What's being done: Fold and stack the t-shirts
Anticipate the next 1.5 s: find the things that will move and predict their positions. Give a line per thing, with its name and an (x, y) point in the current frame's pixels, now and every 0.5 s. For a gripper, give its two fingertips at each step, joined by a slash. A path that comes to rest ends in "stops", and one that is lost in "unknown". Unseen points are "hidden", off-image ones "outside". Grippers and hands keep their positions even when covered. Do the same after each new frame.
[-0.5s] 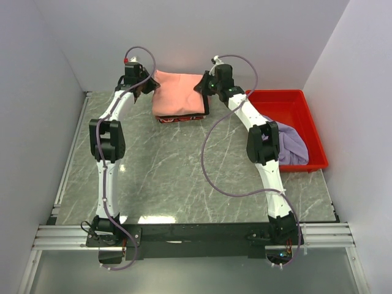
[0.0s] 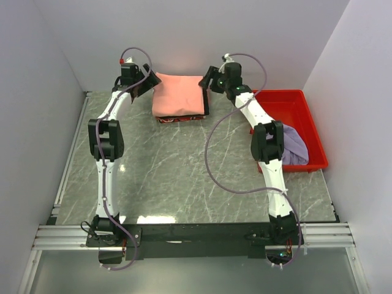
robot's left gripper: (148, 88)/(161, 79) (136, 76)/(151, 66) (127, 140)/(143, 129) (117, 167)/(129, 152)
robot's right gripper: (199, 83)/(209, 85) (207, 87)/(221, 90) (230, 129)/(246, 133) (239, 151)/(255, 155)

